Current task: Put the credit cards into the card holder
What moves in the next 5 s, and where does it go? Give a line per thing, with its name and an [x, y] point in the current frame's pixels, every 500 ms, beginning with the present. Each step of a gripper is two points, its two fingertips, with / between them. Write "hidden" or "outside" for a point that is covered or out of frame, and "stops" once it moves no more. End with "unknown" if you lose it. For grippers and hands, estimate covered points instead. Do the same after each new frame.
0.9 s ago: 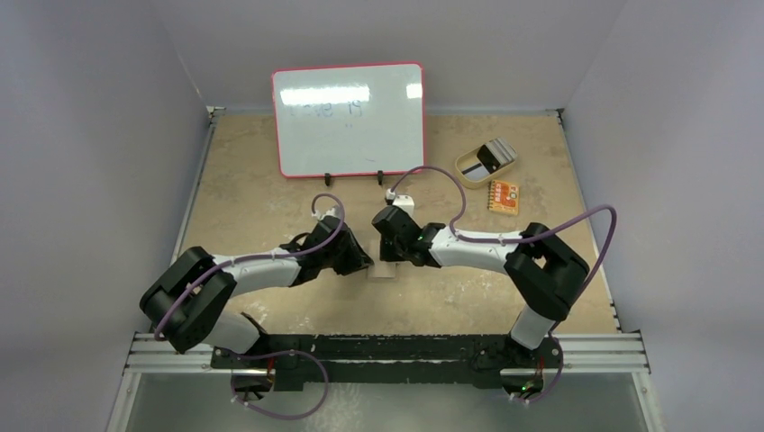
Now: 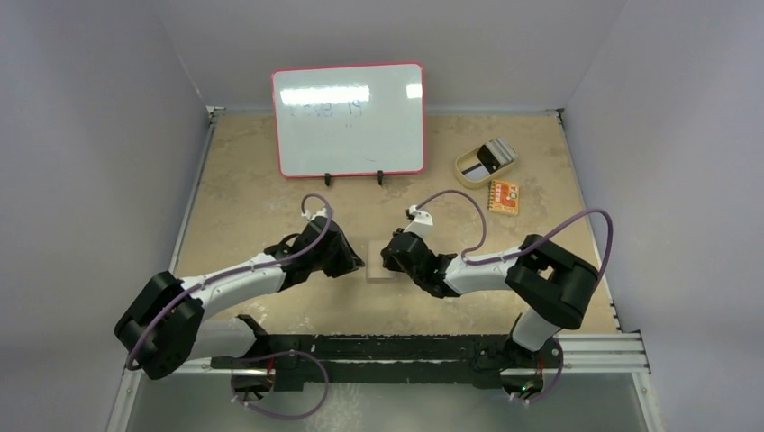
beige card holder: [382, 260] [382, 260] [366, 269] [370, 272] [389, 271] [392, 271] [390, 264] [390, 250] [390, 243] stops
robot's left gripper: [358, 266]/[363, 263] [348, 270]/[353, 268] [344, 266]/[350, 264] [337, 265]/[344, 263] [339, 265]/[348, 262] [360, 263]/[367, 261] [366, 267]/[371, 265] [361, 264]/[368, 261] [316, 211]/[337, 204] [274, 212]/[300, 203] [275, 217]/[303, 208]
robot's right gripper: [384, 253]/[384, 253] [383, 256]/[383, 256] [375, 268]/[375, 268] [354, 265]/[366, 267] [392, 253]/[404, 253] [399, 268]/[407, 268] [398, 267]/[403, 267] [399, 243]/[408, 242] [398, 218]/[431, 218] [420, 212]/[452, 216] [421, 214]/[452, 218]

